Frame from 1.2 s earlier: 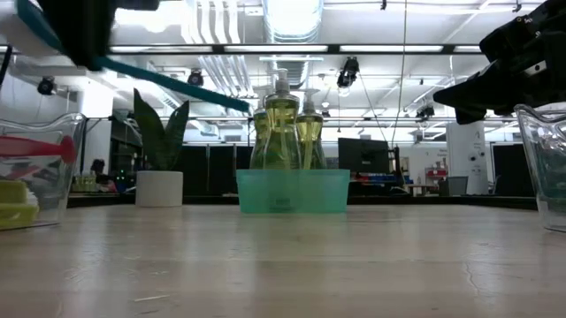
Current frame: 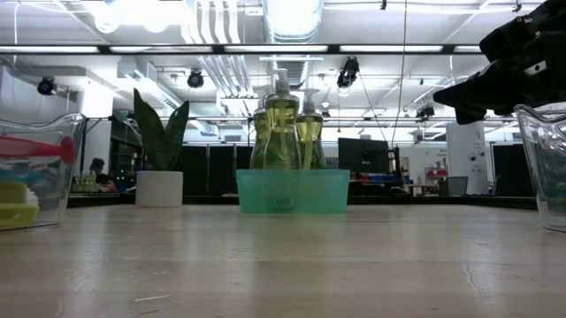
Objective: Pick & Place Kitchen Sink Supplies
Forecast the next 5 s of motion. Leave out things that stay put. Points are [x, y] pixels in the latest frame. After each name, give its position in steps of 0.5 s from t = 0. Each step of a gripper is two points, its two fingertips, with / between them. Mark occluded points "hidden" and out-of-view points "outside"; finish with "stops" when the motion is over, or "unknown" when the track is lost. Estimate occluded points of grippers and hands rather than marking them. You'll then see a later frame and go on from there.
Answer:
teal dish brush: [11, 170] [23, 171] [28, 172] stops
robot's left gripper: outside [2, 30]/outside [209, 24]/[209, 23] [220, 73]/[220, 73] [168, 72]/[167, 72] [156, 75]/[156, 75] [149, 57]/[149, 57] stops

